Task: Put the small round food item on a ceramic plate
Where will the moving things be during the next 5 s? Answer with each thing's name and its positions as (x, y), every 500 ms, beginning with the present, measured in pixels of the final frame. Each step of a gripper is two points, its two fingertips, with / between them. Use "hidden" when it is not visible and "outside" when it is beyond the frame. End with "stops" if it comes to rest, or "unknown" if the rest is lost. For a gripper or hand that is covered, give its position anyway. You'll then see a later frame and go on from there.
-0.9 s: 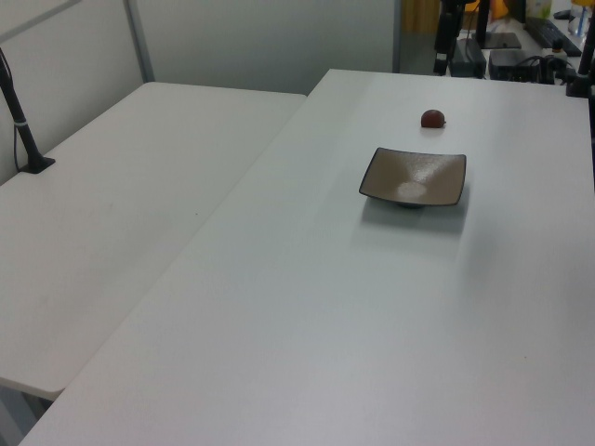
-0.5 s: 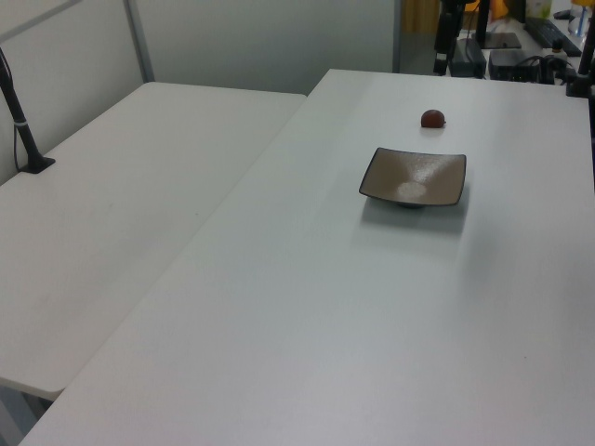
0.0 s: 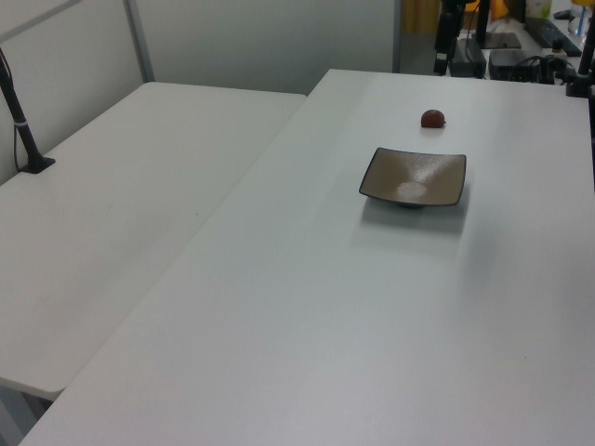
gripper: (448, 59)/(440, 73) (446, 56)/(451, 71) (452, 52)/(457, 67) (449, 54)/(448, 69) (445, 60)/(443, 76) (442, 71)/(439, 88) (442, 84)/(437, 102) (440, 91)/(435, 110) (437, 100)/(432, 119) (437, 111)/(433, 126) (436, 117)/(433, 124)

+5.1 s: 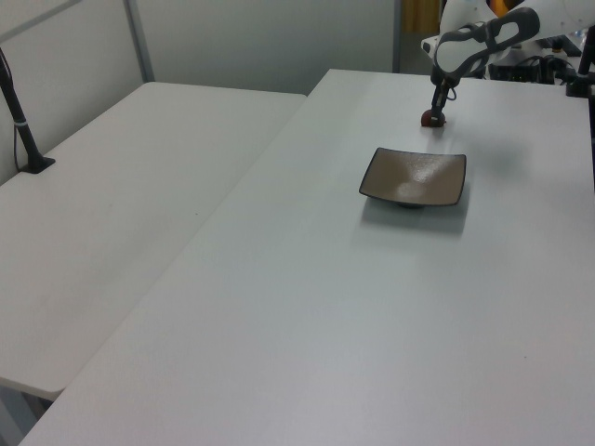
small round dark red food item: (433, 119) (433, 107) (435, 83) (441, 81) (449, 103) (439, 134) (427, 160) (417, 177) (416, 183) stops
gripper: (435, 117)/(433, 124) (435, 106)/(433, 113) (436, 81)/(435, 87) (441, 79)/(441, 84) (450, 104)/(450, 109) (441, 135)/(440, 141) (429, 160)/(428, 168) (419, 177)/(417, 186) (418, 179)/(414, 191) (415, 152)/(407, 170) (441, 71)/(432, 85)

